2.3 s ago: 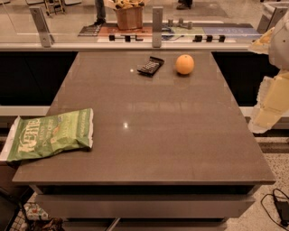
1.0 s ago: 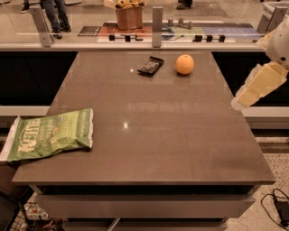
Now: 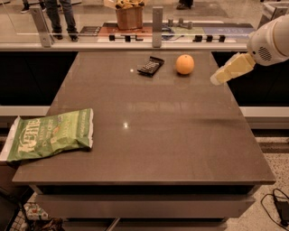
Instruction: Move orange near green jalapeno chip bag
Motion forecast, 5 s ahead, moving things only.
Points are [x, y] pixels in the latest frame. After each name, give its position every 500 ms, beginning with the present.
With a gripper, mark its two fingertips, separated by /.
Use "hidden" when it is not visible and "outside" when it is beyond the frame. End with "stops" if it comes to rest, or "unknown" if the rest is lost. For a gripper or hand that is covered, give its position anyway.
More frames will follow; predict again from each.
orange: [185, 65] [185, 65] [185, 65] [185, 65] [185, 65] [185, 65] [185, 65] [182, 65] [180, 65] [178, 65] [177, 65]
robot gripper: [214, 81]/[250, 36] [208, 76]/[243, 36] [202, 70]/[237, 37] [192, 67]/[224, 37] [187, 66]/[218, 37] [180, 69]/[209, 42] [175, 74]/[201, 49] [173, 74]/[194, 53] [170, 75]/[187, 58] [169, 74]/[181, 61] [169, 73]/[178, 62]

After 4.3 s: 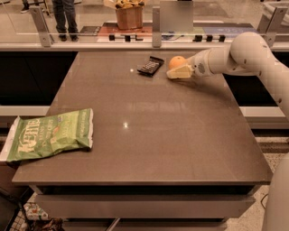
orange: [178, 65] [177, 65] [177, 65] [177, 65] [179, 62] [176, 65] [169, 69] [160, 79] [150, 89] [138, 102] [127, 113]
robot gripper: [169, 75]/[182, 60] [169, 74]/[179, 61] [168, 73]/[178, 62] [169, 73]/[178, 61] [171, 71]/[181, 58] [168, 74]/[178, 61] [162, 80]/[172, 64] [152, 90]/[163, 72] [142, 102]/[153, 83] [129, 116]/[140, 95] [118, 127]/[130, 106]

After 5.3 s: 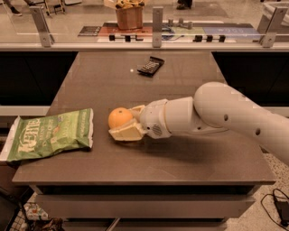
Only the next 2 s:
orange: [121, 120] [119, 121] [117, 122] [115, 124] [115, 125]
robot gripper: [111, 133]/[123, 112] [109, 134]/[121, 113] [107, 135]/[119, 114] [105, 142]/[121, 112] [104, 154]/[128, 106]

